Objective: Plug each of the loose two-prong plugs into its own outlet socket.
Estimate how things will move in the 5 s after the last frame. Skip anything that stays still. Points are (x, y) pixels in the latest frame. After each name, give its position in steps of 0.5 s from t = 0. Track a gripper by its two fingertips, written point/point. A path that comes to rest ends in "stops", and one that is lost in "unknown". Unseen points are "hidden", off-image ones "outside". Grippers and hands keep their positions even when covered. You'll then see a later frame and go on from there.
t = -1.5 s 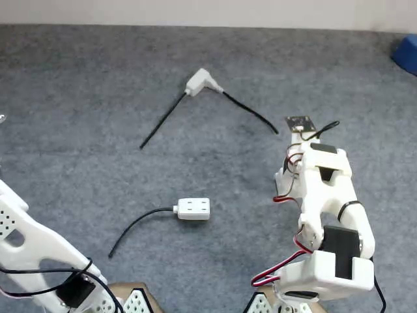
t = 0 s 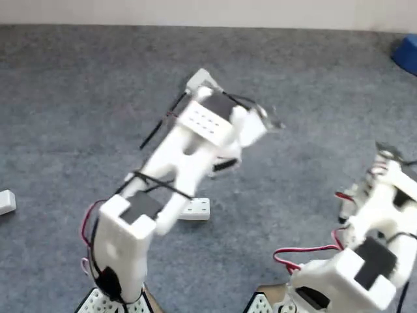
white two-prong plug with black cord: hidden hidden (258, 209) (258, 209) (258, 209) (258, 209) (258, 209) (258, 208) (258, 207) (259, 203) (259, 192)
left gripper: (212, 177)/(210, 168) (220, 179)/(210, 164) (227, 181)/(210, 160) (196, 167)/(172, 147) (164, 152)/(133, 135) (162, 151)/(131, 135) (160, 150)/(129, 135) stops
right gripper: (341, 218)/(350, 220) (343, 218)/(351, 221) (345, 218)/(353, 222) (312, 194)/(322, 198) (277, 173)/(288, 175) (269, 190)/(277, 184) (260, 206)/(266, 193) (254, 219)/(257, 200) (255, 215)/(256, 200) (259, 209)/(257, 197) (257, 194)/(259, 189)

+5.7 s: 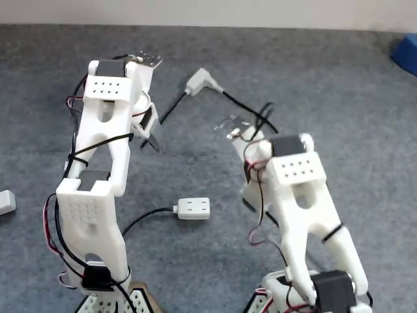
white two-prong plug with black cord: (251, 194) (246, 151) (229, 146) (229, 146) (214, 171) (209, 175) (204, 179) (199, 183) (195, 174) (197, 189) (194, 194)
left gripper: (158, 151)/(127, 136) (157, 131)/(112, 117) (163, 160)/(108, 140) (172, 189)/(112, 158) (171, 186)/(113, 154) (179, 183)/(121, 150) (186, 179)/(128, 145) (194, 175)/(136, 141) (186, 183)/(132, 151) (175, 188)/(120, 163) (145, 183)/(90, 171)
right gripper: (247, 199)/(256, 193) (240, 154)/(250, 149) (225, 153)/(234, 147) (225, 153)/(234, 146) (208, 183)/(218, 172) (202, 185)/(212, 175) (196, 187)/(206, 178) (190, 190)/(201, 181) (192, 180)/(202, 170) (199, 194)/(202, 183) (196, 202)/(195, 190)

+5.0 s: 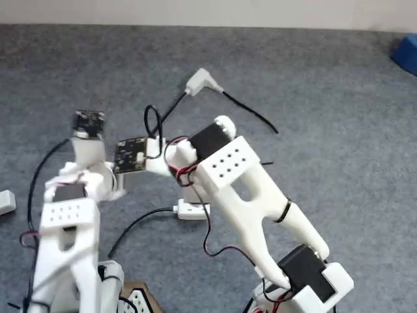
white two-prong plug with black cord: (194, 194) (202, 194) (200, 197) stops
left gripper: (145, 183)/(90, 171) (136, 180)/(85, 176) stops
right gripper: (196, 202)/(195, 190) (204, 203)/(203, 191) (201, 207)/(200, 195) (201, 208)/(198, 196) (202, 208)/(199, 195) (203, 211)/(200, 198) (203, 211)/(200, 198) (202, 209)/(199, 196) stops

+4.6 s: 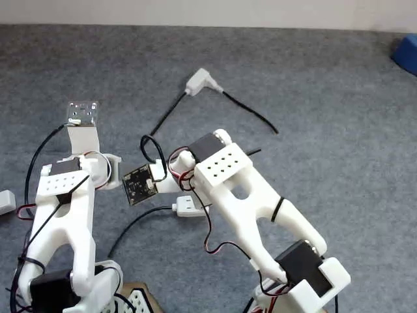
white two-prong plug with black cord: (200, 200) (199, 200) (198, 201) (200, 200) (204, 198) (206, 194) (203, 181) (201, 167) (212, 144) (217, 137) (214, 155)
left gripper: (136, 180)/(85, 176) (136, 180)/(85, 176) (136, 180)/(85, 176) (136, 180)/(85, 176) (136, 180)/(85, 176) (137, 178)/(86, 173) (144, 166)/(90, 160) (150, 155)/(94, 147) (153, 150)/(96, 135) (160, 151)/(102, 129) (174, 159)/(117, 131)
right gripper: (202, 207)/(199, 195) (201, 207)/(198, 196) (199, 207)/(196, 196) (202, 207)/(199, 195) (206, 206)/(203, 194) (208, 203)/(206, 190) (205, 189)/(203, 177) (203, 174)/(203, 163) (210, 151)/(215, 143) (212, 145)/(222, 138) (208, 164)/(218, 156)

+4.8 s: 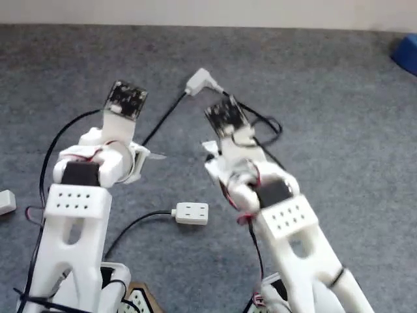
white two-prong plug with black cord: (216, 149) (212, 165) (209, 180) (209, 181) (195, 168) (188, 172) (187, 191) (187, 207) (195, 208) (193, 202) (194, 203)
left gripper: (166, 156)/(109, 132) (186, 163)/(128, 130) (202, 171)/(144, 131) (194, 164)/(136, 133) (161, 155)/(102, 146) (142, 152)/(83, 155) (135, 152)/(78, 158) (129, 152)/(74, 160) stops
right gripper: (210, 158)/(220, 149) (205, 173)/(216, 165) (202, 187)/(213, 178) (203, 187)/(214, 178) (194, 175)/(199, 165) (189, 181)/(190, 170) (189, 200)/(188, 188) (190, 215)/(186, 203) (198, 217)/(194, 205) (195, 211)/(192, 198) (196, 212)/(192, 200)

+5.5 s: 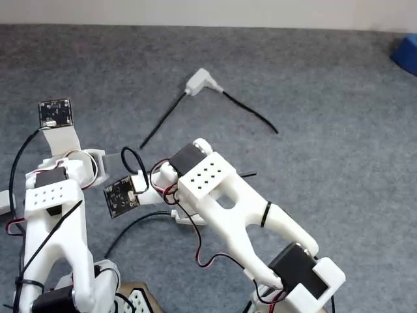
white two-prong plug with black cord: (186, 208) (185, 209) (185, 209) (185, 209) (184, 209) (183, 210) (182, 214) (183, 219) hidden (195, 179) (198, 176)
white outlet socket with black cord: (191, 213) (190, 215) (190, 215) (190, 216) (190, 217) (190, 217) (189, 220) (187, 225) (188, 219) (194, 196) (198, 193)
left gripper: (129, 153)/(74, 160) (129, 153)/(74, 160) (129, 153)/(74, 160) (129, 153)/(74, 160) (129, 153)/(74, 160) (129, 153)/(74, 160) (126, 153)/(71, 161) (123, 152)/(68, 162) (128, 155)/(73, 163) (151, 173)/(101, 167) (177, 207)/(151, 181)
right gripper: (188, 216)/(185, 203) (187, 217)/(184, 205) (187, 217)/(183, 205) (187, 217)/(183, 205) (186, 217)/(183, 205) (185, 217)/(182, 205) (184, 223)/(180, 210) (185, 228)/(182, 216) (186, 212)/(186, 200) (205, 154)/(214, 142) (252, 170)/(273, 166)

